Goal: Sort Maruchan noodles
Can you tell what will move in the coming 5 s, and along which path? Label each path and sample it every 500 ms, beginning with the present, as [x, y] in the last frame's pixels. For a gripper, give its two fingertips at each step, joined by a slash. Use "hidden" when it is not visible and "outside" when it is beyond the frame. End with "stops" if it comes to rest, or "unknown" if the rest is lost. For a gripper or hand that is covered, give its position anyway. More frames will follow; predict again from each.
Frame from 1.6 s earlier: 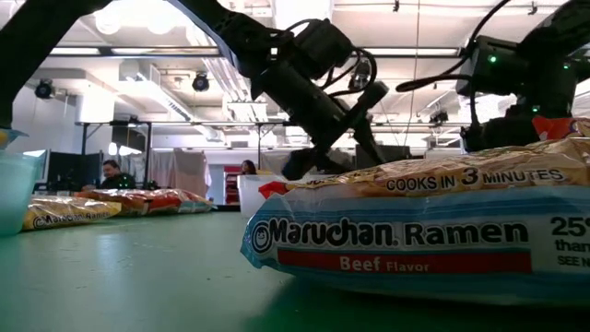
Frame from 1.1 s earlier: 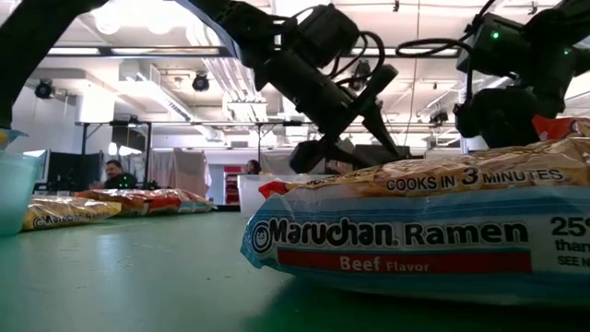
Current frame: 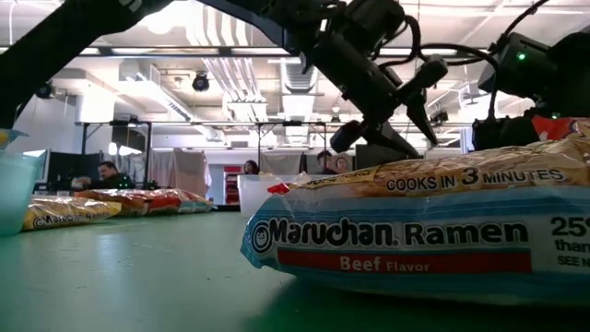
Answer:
yellow Maruchan ramen packet: hidden hidden hidden hidden hidden hidden hidden hidden [411, 185] [410, 172] [382, 141]
robot's left gripper: [418, 152]/[434, 142] [402, 166]/[416, 157] [407, 166]/[420, 156] [404, 167]/[422, 153] [408, 182]/[429, 165] [408, 184]/[429, 167] [404, 189]/[426, 173] [406, 189]/[428, 172] [409, 187]/[419, 180] [405, 169]/[415, 160] [371, 134]/[379, 128]
robot's right gripper: [525, 238]/[526, 239] [497, 212]/[499, 214] [488, 205]/[492, 208] [501, 227]/[505, 228] [469, 185]/[474, 189] [479, 209]/[484, 212] [485, 223]/[488, 223] [452, 222]/[454, 222] [443, 200]/[445, 202] [445, 158]/[447, 163] [443, 150]/[445, 154]

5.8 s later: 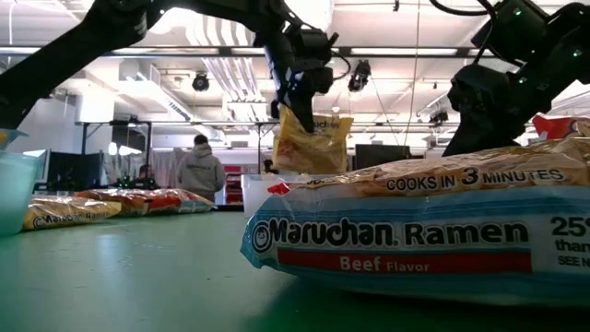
yellow Maruchan ramen packet: [312, 145] [310, 183] [301, 184] [292, 184] stops
robot's left gripper: [306, 138]/[309, 134] [297, 179]/[300, 178] [294, 178]/[298, 179] [290, 165]/[294, 165] [290, 146]/[296, 147] [309, 123]/[316, 118] [307, 118]/[313, 113] [282, 97]/[292, 89] [259, 79]/[269, 68] [249, 72]/[259, 64] [245, 73]/[255, 66]
robot's right gripper: [444, 164]/[446, 168] [448, 179]/[451, 183] [448, 181]/[451, 185] [448, 181]/[451, 185] [444, 177]/[447, 180] [430, 157]/[436, 160] [454, 175]/[469, 181] [444, 178]/[462, 189] [452, 188]/[468, 202] [457, 194]/[472, 208] [432, 188]/[446, 201]

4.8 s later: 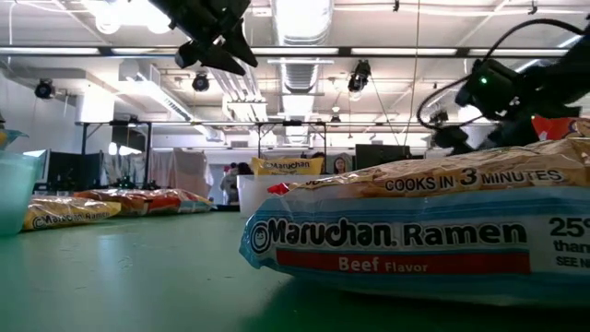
white plastic container: [289, 196] [289, 196] [289, 196] [289, 196] [289, 196] [286, 196] [281, 196] stops
robot's left gripper: [247, 74]/[257, 66] [236, 73]/[246, 66] [229, 63]/[239, 55] [229, 64]/[239, 57] [227, 66]/[237, 59] [226, 69]/[236, 61] [242, 79]/[252, 69] [289, 92]/[299, 78] [335, 113]/[347, 93] [357, 129]/[369, 107] [357, 129]/[369, 108]
robot's right gripper: [444, 191]/[458, 205] [431, 201]/[446, 214] [429, 194]/[442, 207] [413, 204]/[426, 216] [400, 204]/[407, 210] [399, 209]/[402, 212] [418, 216]/[422, 218] [426, 206]/[430, 208] [419, 186]/[421, 189] [414, 176]/[416, 178] [405, 192]/[407, 193]

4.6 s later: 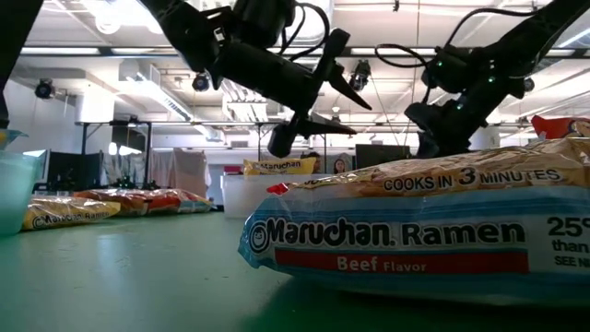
robot's left gripper: [358, 129]/[370, 108] [354, 136]/[367, 114] [354, 139]/[367, 118] [348, 146]/[363, 125] [371, 180]/[388, 160] [362, 175]/[382, 160] [377, 195]/[397, 178] [389, 196]/[418, 173] [363, 203]/[398, 180] [366, 204]/[400, 182] [365, 204]/[394, 186]
robot's right gripper: [411, 177]/[413, 179] [407, 197]/[409, 199] [423, 208]/[423, 209] [420, 212]/[420, 213] [414, 210]/[414, 212] [437, 226]/[436, 228] [433, 226]/[433, 227] [432, 225]/[432, 227] [432, 224]/[431, 226] [420, 217]/[419, 218] [418, 215]/[417, 216]

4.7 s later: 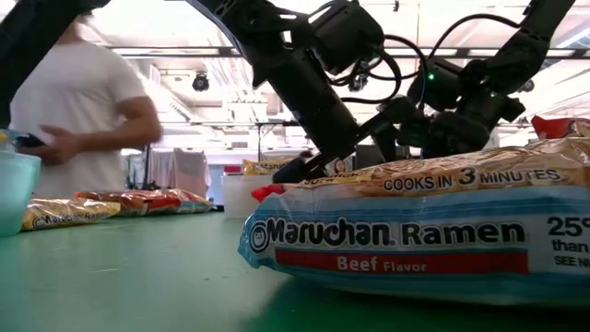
red and orange ramen packet: hidden hidden hidden hidden [402, 182] [406, 163] [429, 114] [474, 79] [534, 76] [578, 76] [584, 97]
robot's left gripper: [363, 205]/[396, 184] [370, 203]/[392, 189] [376, 201]/[393, 190] [390, 187]/[403, 179] [392, 181]/[402, 175] [395, 150]/[405, 144] [405, 112]/[415, 104] [443, 77]/[455, 67] [533, 46]/[551, 31] outside outside
robot's right gripper: [417, 215]/[417, 217] [418, 215]/[417, 216] [426, 193]/[425, 196] [444, 162]/[441, 167] [449, 148]/[448, 153] [445, 134]/[444, 139] [450, 92]/[448, 100] [495, 29]/[484, 55] [527, 17]/[523, 42] [546, 30]/[546, 52] [546, 31]/[545, 53]

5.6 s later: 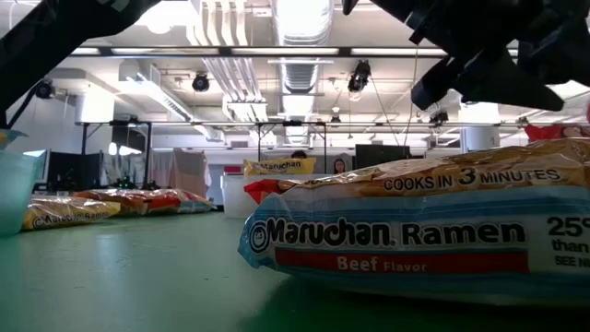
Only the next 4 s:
robot's left gripper: [568, 94]/outside [516, 83]/[552, 65] [430, 102]/[457, 92] [324, 116]/[346, 114] [281, 131]/[298, 134] [236, 172]/[246, 178] [286, 156]/[297, 138] [268, 185]/[278, 171] [270, 186]/[281, 172]
robot's right gripper: [547, 31]/[544, 54] [546, 33]/[542, 55] [505, 86]/[502, 104] [468, 100]/[466, 120] [449, 125]/[444, 143] [427, 147]/[424, 163] [393, 144]/[393, 162] [372, 153]/[373, 173] [392, 170]/[392, 190]

